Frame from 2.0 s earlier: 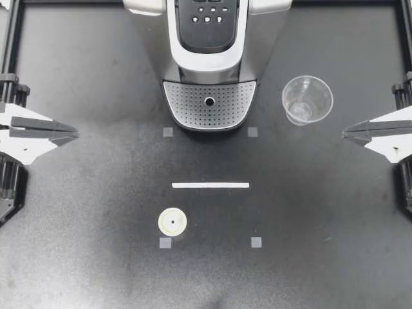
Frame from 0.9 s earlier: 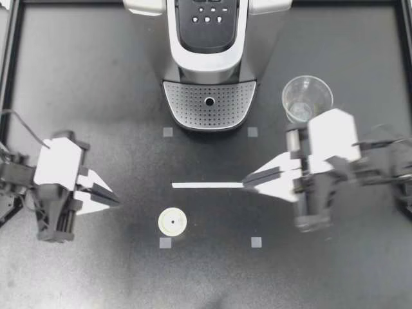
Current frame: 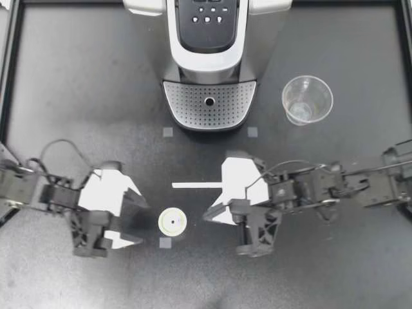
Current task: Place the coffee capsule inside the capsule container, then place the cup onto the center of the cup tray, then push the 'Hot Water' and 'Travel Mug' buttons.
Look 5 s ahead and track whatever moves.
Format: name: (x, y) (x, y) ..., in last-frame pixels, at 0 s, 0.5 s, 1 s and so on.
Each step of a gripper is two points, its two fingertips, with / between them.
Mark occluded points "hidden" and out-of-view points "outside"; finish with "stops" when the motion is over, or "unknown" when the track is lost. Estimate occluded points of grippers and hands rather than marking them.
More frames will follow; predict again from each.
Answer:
white coffee capsule: (173, 222) (173, 222) (173, 222) (172, 222) (172, 222) (172, 221) (170, 217) (166, 211) (164, 207) stops
coffee machine lid with silver handle: (207, 32) (207, 32) (207, 32) (207, 32) (207, 32) (207, 32) (207, 32) (207, 32) (207, 31) (207, 20) (207, 12)
robot's left gripper: (148, 204)/(141, 247) (160, 208)/(153, 250) (167, 201)/(160, 243) (175, 203)/(169, 245) (182, 204)/(175, 246) (180, 209)/(175, 241) (179, 210)/(174, 238) (172, 200)/(166, 230) (167, 192)/(161, 224) stops
robot's right gripper: (207, 215)/(207, 214) (199, 219)/(199, 217) (194, 221)/(194, 219) (191, 221)/(191, 220) (188, 222)/(189, 221) (189, 222)/(189, 221) (197, 218)/(197, 217) (206, 117)/(207, 116) (206, 74)/(206, 72) (209, 48)/(210, 46) (224, 3)/(224, 2)

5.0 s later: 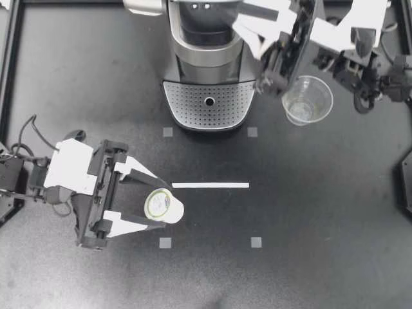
white coffee capsule: (164, 206) (164, 206) (167, 206) (180, 164) (194, 123) (200, 96) (201, 80) (202, 67) (203, 66) (206, 60) (207, 57)
coffee machine lid with silver handle: (207, 12) (207, 6) (207, 1) stops
robot's left gripper: (167, 192)/(161, 224) (167, 192)/(161, 224) (170, 191)/(163, 224) (181, 147)/(177, 187) (190, 98)/(191, 137) (203, 78)/(198, 116) (207, 66)/(197, 99) (209, 54)/(200, 85) (214, 52)/(201, 87) (213, 41)/(199, 89) (189, 44)/(183, 96)
robot's right gripper: (224, 3)/(224, 2) outside outside outside outside outside outside outside outside outside (319, 12)/(320, 11)

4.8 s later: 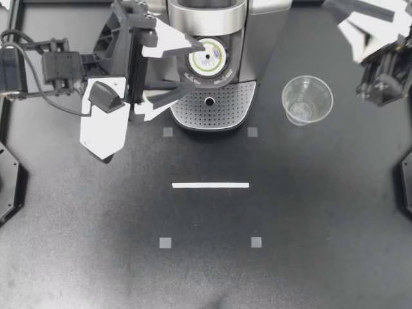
coffee machine lid with silver handle: (207, 1) (207, 1) (207, 1) (207, 2) (207, 3) (207, 14) (207, 20) (207, 32) stops
robot's left gripper: (202, 41)/(191, 91) (143, 63)/(149, 124) (113, 117)/(109, 160) (111, 142)/(110, 153) (109, 141)/(107, 153) (108, 141)/(107, 152) (109, 141)/(107, 152) (110, 142)/(108, 153) (110, 143)/(109, 154) stops
robot's right gripper: (331, 1)/outside outside outside outside outside outside (232, 8)/(232, 7) (239, 33)/(240, 32) (294, 69)/(294, 69) (341, 89)/(345, 89) (331, 97)/(351, 100)

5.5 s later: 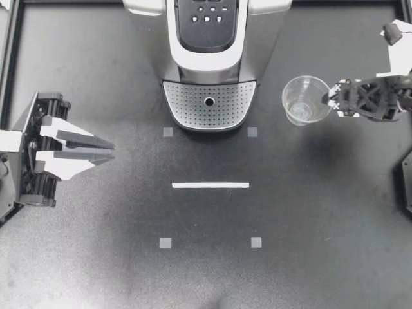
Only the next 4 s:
clear plastic cup: (306, 101) (297, 100) (283, 98) (252, 95) (221, 93) (213, 92) stops
robot's left gripper: (110, 147)/(108, 158) (110, 148)/(108, 158) (109, 148)/(107, 158) (108, 149)/(107, 159) (107, 150)/(105, 161) (103, 151)/(101, 161) (100, 150)/(99, 161) (100, 150)/(99, 160) (106, 131)/(105, 141)
robot's right gripper: (323, 98)/(343, 100) (327, 99)/(332, 99) (308, 91)/(309, 92) (263, 87)/(264, 88) (243, 84)/(244, 84) (238, 84)/(242, 85) (231, 82)/(248, 87) (249, 80)/(265, 84) (276, 86)/(287, 71)

